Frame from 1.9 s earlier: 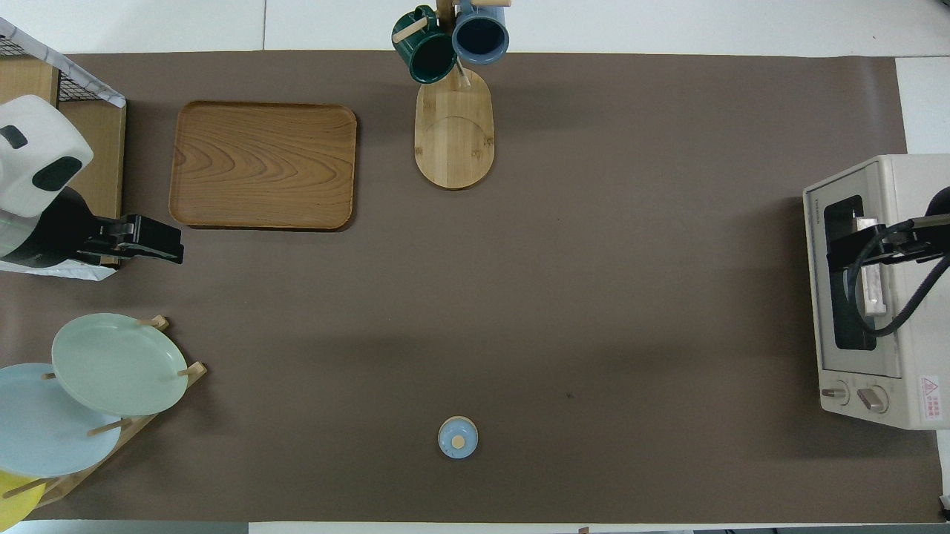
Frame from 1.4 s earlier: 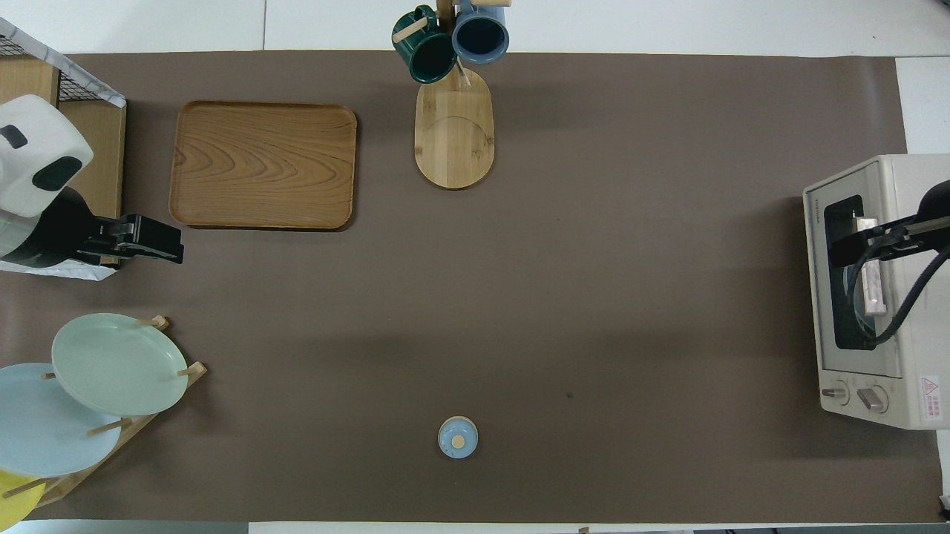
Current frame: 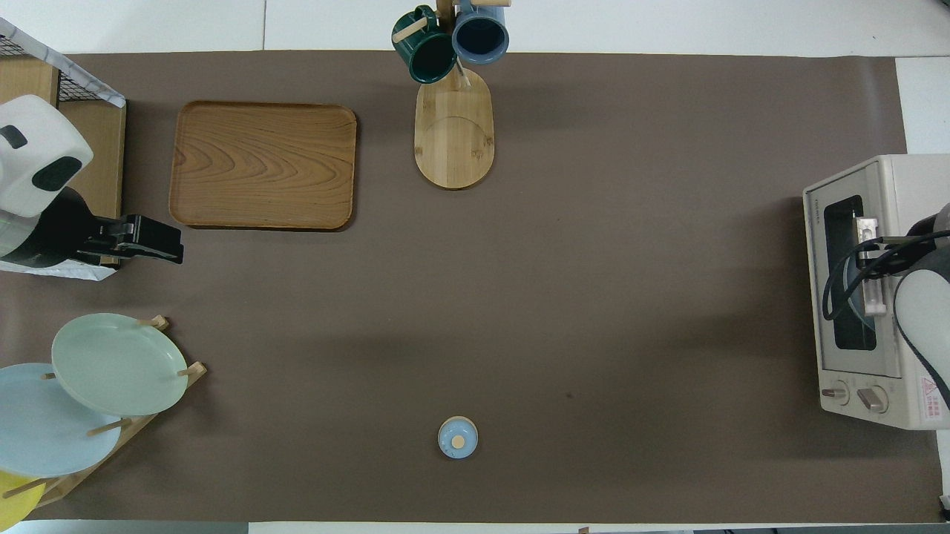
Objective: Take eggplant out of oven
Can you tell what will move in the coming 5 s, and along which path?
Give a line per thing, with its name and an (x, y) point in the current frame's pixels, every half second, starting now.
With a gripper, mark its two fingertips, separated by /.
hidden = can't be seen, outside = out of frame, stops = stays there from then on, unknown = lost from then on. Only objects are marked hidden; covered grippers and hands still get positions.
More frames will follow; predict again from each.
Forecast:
toaster oven door: (852, 270) (848, 270) (808, 275) (785, 277) (772, 278) stops
light blue plate: hidden hidden hidden hidden hidden (857, 285) (857, 285) hidden hidden (834, 276) (833, 276)
dark purple eggplant: hidden hidden hidden hidden hidden hidden (858, 288) hidden hidden hidden (832, 276)
robot's right gripper: (872, 270)/(872, 270) (859, 269)/(858, 269) (777, 265)/(777, 265) (728, 267)/(727, 267) (717, 269)/(716, 269) (691, 271)/(691, 271) (713, 265)/(705, 264) (783, 289)/(756, 288) (791, 290)/(765, 292) (794, 293)/(771, 296) (791, 295)/(772, 298)

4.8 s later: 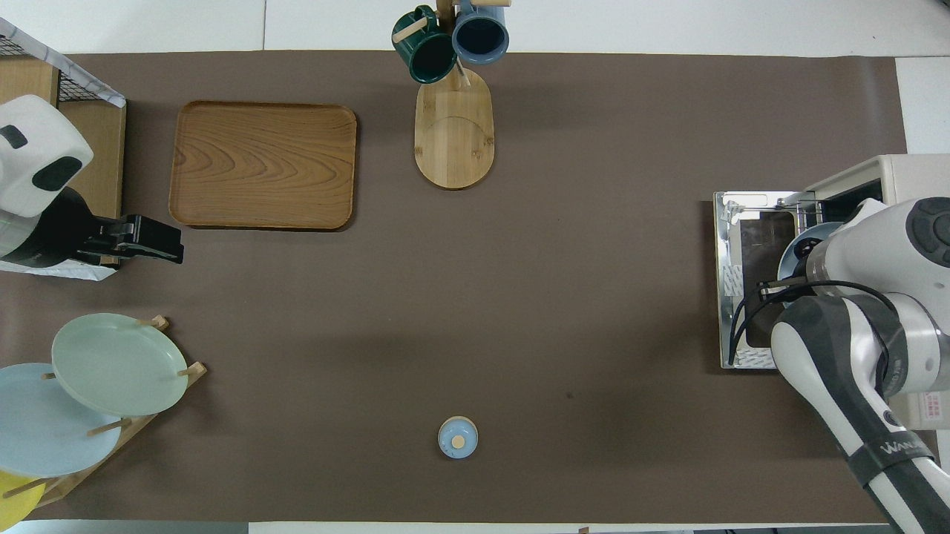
light blue plate: (833, 276) (832, 276) (787, 280) (673, 280) (530, 288) (499, 297) hidden (496, 298) stops
dark purple eggplant: (831, 276) (833, 276) hidden hidden (553, 284) (514, 293) hidden (496, 298) stops
robot's left gripper: (174, 252)/(95, 254) (174, 252)/(95, 254) (174, 252)/(95, 254) (174, 252)/(95, 254) (174, 252)/(95, 254) (174, 252)/(96, 254) (174, 252)/(96, 254) (174, 251)/(95, 253) (210, 235)/(132, 250) (324, 230)/(257, 253) (441, 223)/(387, 248)
robot's right gripper: (792, 294)/(772, 296) (786, 298)/(780, 299) (756, 289)/(754, 289) (600, 277)/(598, 277) (469, 286)/(467, 286) (449, 293)/(437, 293) (517, 260)/(514, 260) (649, 267)/(649, 267) (684, 281)/(683, 281) (705, 281)/(704, 281) (742, 274)/(742, 274)

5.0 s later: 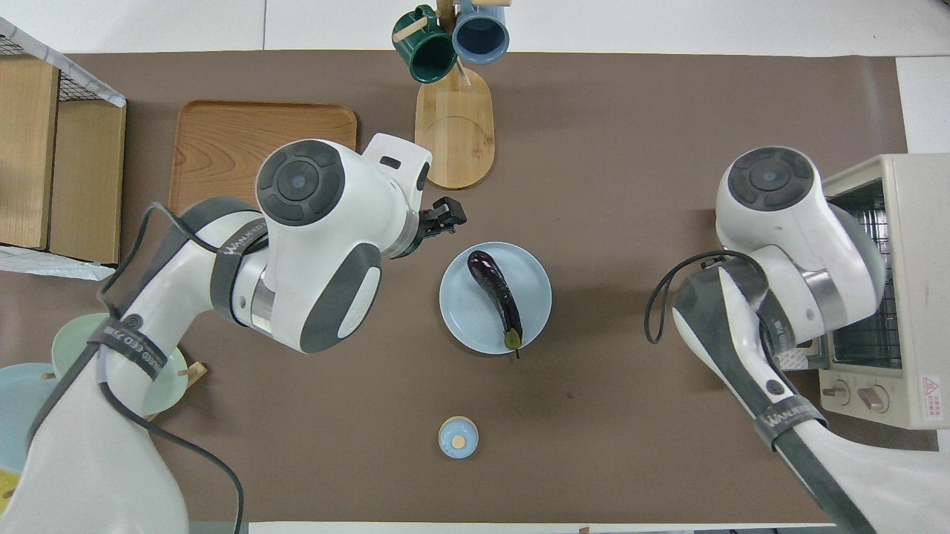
toaster oven door: (778, 277) (829, 272) (833, 271) (835, 271) (845, 271) stops
dark purple eggplant: (496, 298) (496, 298) (496, 298) (496, 298) (496, 298) (495, 297) (486, 289) (398, 231) (294, 174) (273, 151) (274, 151)
robot's left gripper: (446, 224)/(392, 248) (503, 245)/(454, 268) (508, 255)/(461, 278) (513, 267)/(467, 288) (510, 277)/(481, 290) (506, 280)/(481, 291) (495, 273)/(476, 281) (409, 204)/(387, 212) (283, 158)/(261, 162) (281, 135)/(261, 137) (284, 138)/(264, 140)
robot's right gripper: (751, 272)/(750, 272) (888, 264)/(887, 264) (815, 256)/(815, 256) (804, 274)/(803, 274) (826, 281)/(825, 281) (856, 274)/(840, 277) (928, 252)/(850, 265) stops

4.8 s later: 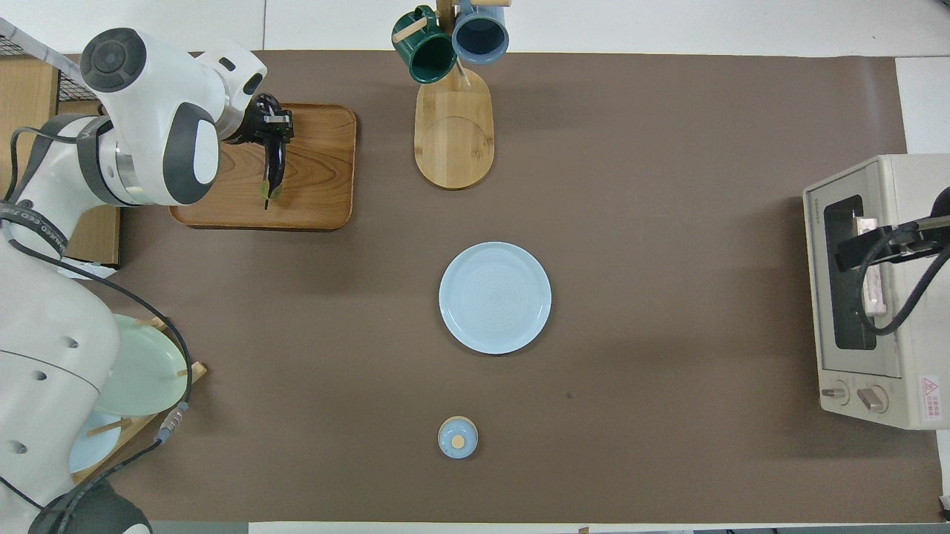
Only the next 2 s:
robot's left gripper: (283, 135)/(263, 137) (289, 136)/(250, 140) (257, 113)/(201, 121) (168, 158)/(94, 169) (169, 244)/(92, 254)

